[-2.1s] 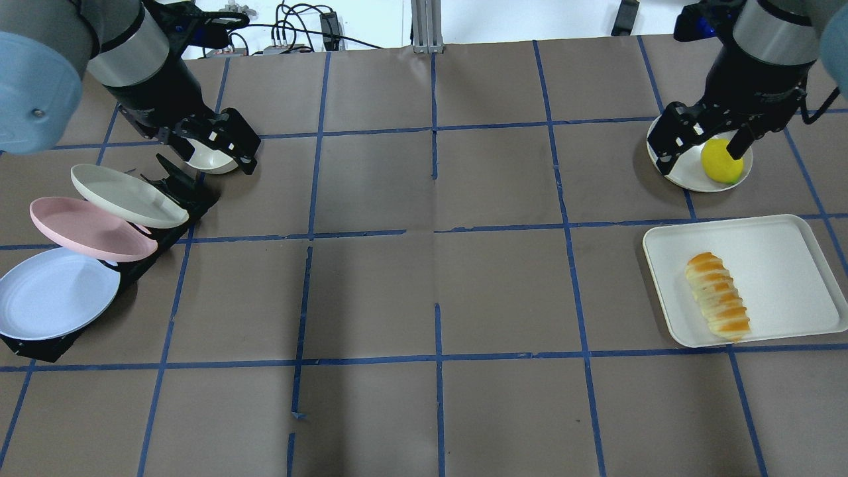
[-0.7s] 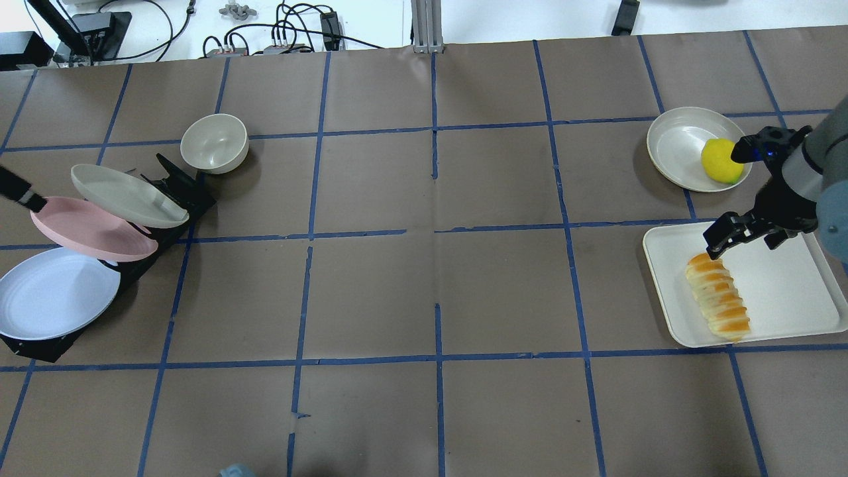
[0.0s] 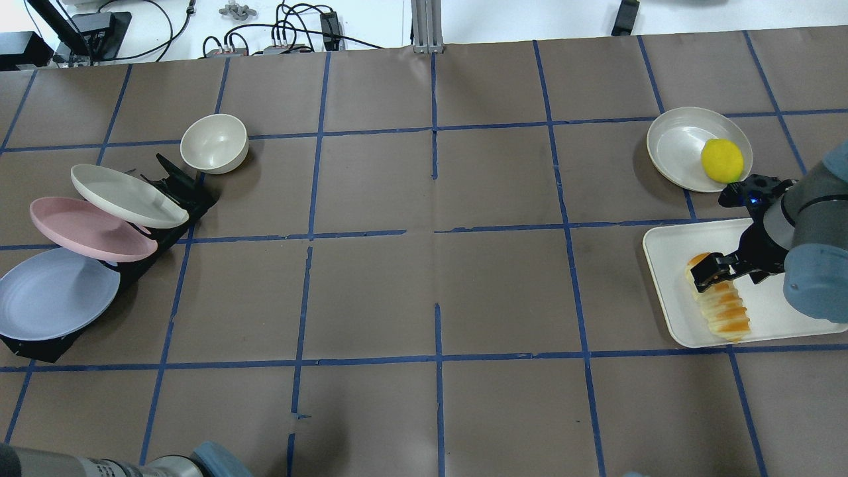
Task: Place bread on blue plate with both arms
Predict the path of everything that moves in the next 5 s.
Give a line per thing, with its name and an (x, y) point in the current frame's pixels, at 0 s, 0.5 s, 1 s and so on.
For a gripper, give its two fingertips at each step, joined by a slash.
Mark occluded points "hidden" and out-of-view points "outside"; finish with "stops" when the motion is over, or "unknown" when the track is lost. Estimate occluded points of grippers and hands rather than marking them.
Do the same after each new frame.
long bread roll: (717, 294) (717, 294) (717, 294) (716, 295) (721, 290) (734, 275) (753, 217) (763, 144) (765, 82) (709, 58) (651, 86)
blue plate: (56, 293) (56, 293) (56, 293) (56, 293) (55, 294) (53, 295) (33, 293) (13, 295) (24, 285) (138, 246) (285, 229)
robot's left gripper: outside outside outside/(18, 269) (10, 268)/(36, 278) (13, 271)/(34, 278) (20, 273)/(22, 273) outside outside outside (76, 212)/(78, 212) (228, 211)/(230, 211)
robot's right gripper: (700, 285)/(751, 278) (709, 288)/(760, 283) (699, 302)/(748, 298) (695, 309)/(739, 306) (709, 309)/(722, 308) (726, 291)/(734, 290) (747, 238)/(756, 237) (758, 157)/(768, 156) (760, 100)/(771, 99) (706, 71)/(718, 70) (647, 107)/(658, 106)

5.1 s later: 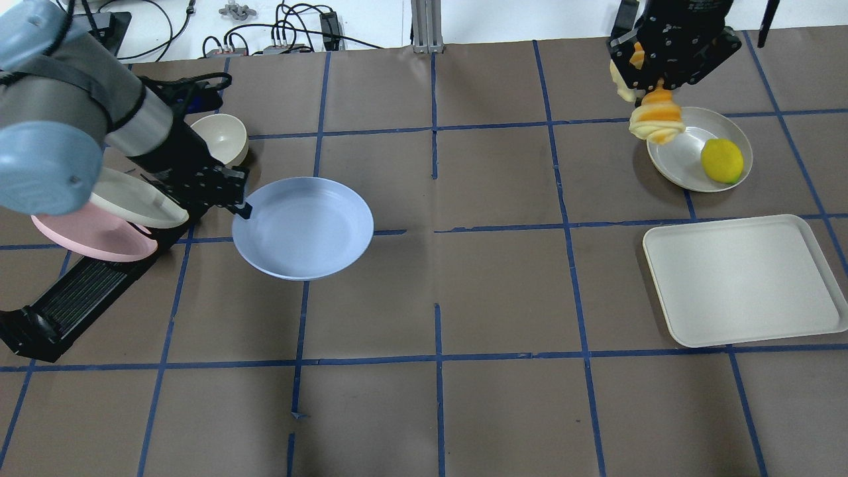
long bread roll: (645, 91) (633, 116) (625, 119) (624, 114) (611, 124) (575, 135) (569, 138) (553, 150) (488, 198) (454, 234) (444, 248)
blue plate: (303, 228) (369, 244) (407, 249) (440, 244) (444, 243) (449, 241) (443, 249) stops
robot's left gripper: (243, 214)/(244, 214) (313, 240)/(314, 239) (354, 247)/(356, 246) (387, 246)/(388, 246) (390, 246)/(391, 246) (396, 243)/(398, 243) (389, 244)/(405, 239) (365, 214)/(411, 212) (299, 183)/(347, 188) (251, 166)/(301, 169) (233, 167)/(284, 169)
robot's right gripper: (643, 112)/(653, 111) (629, 132)/(639, 131) (619, 137)/(629, 136) (618, 132)/(628, 131) (606, 144)/(616, 143) (572, 154)/(581, 153) (569, 154)/(578, 153) (555, 164)/(565, 163) (480, 209)/(488, 207) (459, 247)/(466, 245) (448, 261)/(454, 259)

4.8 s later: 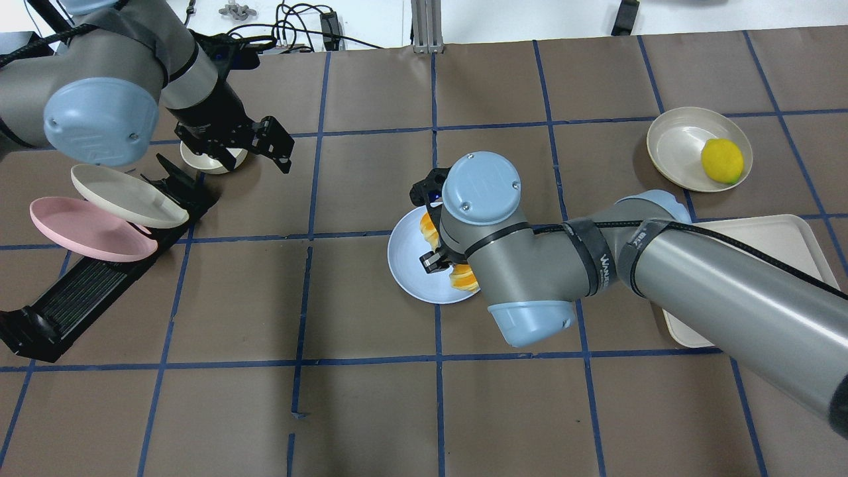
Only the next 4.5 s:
long bread roll: (449, 250) (440, 248) (440, 255) (439, 260) (436, 261) (428, 263) stops
robot's left gripper: (237, 166)/(287, 168) (232, 167)/(283, 169) (232, 168)/(283, 169) (233, 168)/(283, 169) (232, 168)/(282, 169) (212, 165)/(265, 169) (211, 165)/(265, 171) (224, 164)/(276, 165) stops
robot's right gripper: (454, 260)/(460, 257) (442, 258)/(447, 255) (436, 258)/(447, 251) (423, 268)/(464, 244) (426, 249)/(469, 225) (481, 187)/(533, 170) (592, 114)/(653, 109) (655, 73)/(725, 70) (667, 77)/(741, 73) (666, 108)/(746, 101)

